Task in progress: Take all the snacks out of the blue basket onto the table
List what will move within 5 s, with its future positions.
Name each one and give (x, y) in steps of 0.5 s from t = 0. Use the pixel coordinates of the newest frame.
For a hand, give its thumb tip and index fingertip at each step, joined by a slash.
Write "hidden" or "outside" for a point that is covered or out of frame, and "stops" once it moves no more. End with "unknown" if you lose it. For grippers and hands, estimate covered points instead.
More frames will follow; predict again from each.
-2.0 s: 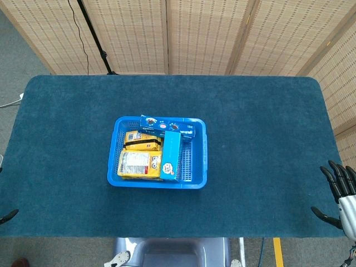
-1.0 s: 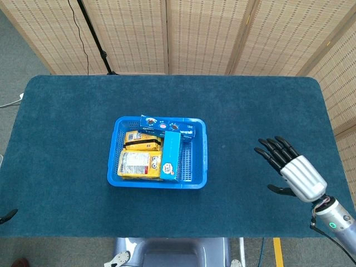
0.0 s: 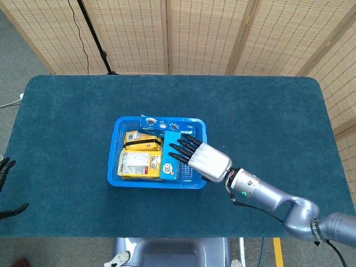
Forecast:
light blue cookie box: (172, 156) (172, 156) (172, 156) (173, 155) (188, 136) (223, 104) (242, 119) (229, 135) stops
left robot hand: (29, 204)/(16, 161) (26, 204)/(11, 161) (24, 203)/(9, 160) (23, 203)/(8, 160) (24, 203)/(9, 160) (26, 205)/(12, 162) (29, 205)/(16, 162) (35, 199)/(24, 156) (60, 179)/(56, 133) (102, 162)/(114, 120) (132, 147)/(148, 109)
right robot hand: (200, 176)/(169, 154) (186, 171)/(161, 154) (180, 169)/(157, 155) (180, 167)/(158, 163) (191, 152)/(171, 144) (222, 125)/(208, 104) (244, 135)/(231, 108) (240, 151)/(220, 113) (265, 170)/(258, 129) (291, 195)/(295, 156) (300, 192)/(308, 152)

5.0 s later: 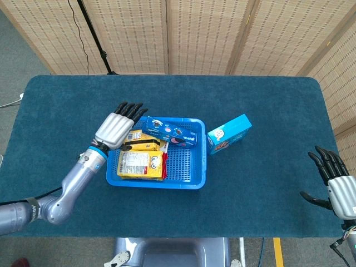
dark blue Oreo box: (169, 132) (169, 132) (170, 132) (164, 125) (125, 105) (89, 121) (86, 130) stops
left robot hand: (132, 147)/(148, 109) (150, 145)/(164, 108) (151, 140)/(160, 117) (143, 133)/(148, 115) (107, 117)/(107, 97) (78, 132)/(78, 108) (99, 147)/(102, 108) (124, 156)/(132, 116) (137, 156)/(144, 119) (139, 155)/(146, 126) (141, 156)/(149, 131)
right robot hand: (300, 192)/(308, 152) (305, 189)/(315, 149) (306, 187)/(316, 147) (304, 187)/(315, 148) (302, 189)/(311, 150) (296, 191)/(303, 152) (295, 193)/(302, 153) (297, 192)/(304, 152) (298, 190)/(306, 151) (300, 189)/(308, 149) (300, 189)/(308, 149)

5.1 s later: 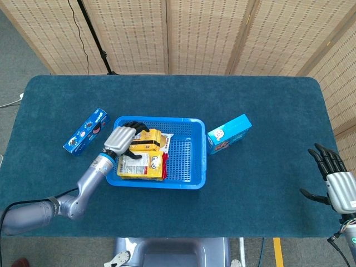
yellow snack pack with black stripe: (142, 141) (142, 141) (142, 140) (141, 138) (130, 127) (92, 132) (77, 158) (80, 164) stops
left robot hand: (142, 156)/(149, 131) (145, 152)/(151, 130) (147, 150)/(152, 130) (146, 148)/(150, 128) (134, 138)/(137, 116) (97, 142)/(99, 119) (83, 168)/(89, 143) (99, 171)/(111, 132) (123, 176)/(143, 140) (136, 179)/(156, 146) (143, 176)/(157, 148)

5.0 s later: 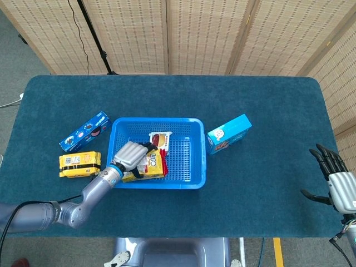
yellow and red Lipo bag: (142, 166) (133, 163) (103, 166) (68, 186) (73, 191) (73, 196) stops
small white pastry packet: (160, 142) (157, 143) (158, 149) (159, 150) (159, 150) (159, 150) (159, 150) (159, 150) (159, 152) (152, 137) (116, 124)
left robot hand: (143, 176)/(157, 149) (134, 172)/(144, 145) (104, 179)/(115, 149) (68, 198)/(80, 168) (67, 203)/(81, 164) (99, 183)/(113, 142) (130, 169)/(146, 132) (152, 166)/(169, 134) (153, 164)/(166, 143) (150, 149)/(160, 127) (117, 137)/(120, 111)
right robot hand: (301, 190)/(309, 150) (299, 191)/(307, 151) (296, 193)/(304, 153) (294, 195)/(299, 154) (292, 195)/(298, 154) (294, 194)/(300, 153) (297, 191)/(305, 151) (300, 189)/(308, 149) (301, 189)/(310, 148) (300, 189)/(308, 149) (297, 191)/(304, 150)

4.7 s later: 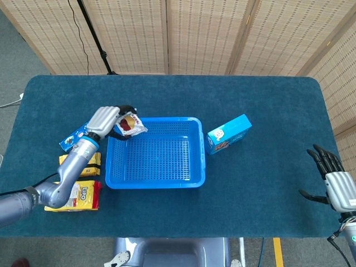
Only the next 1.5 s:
small white pastry packet: (130, 124) (104, 124) (101, 137) (106, 146)
left robot hand: (131, 136)/(136, 113) (105, 138)/(106, 109) (88, 138)/(86, 102) (60, 165)/(51, 126)

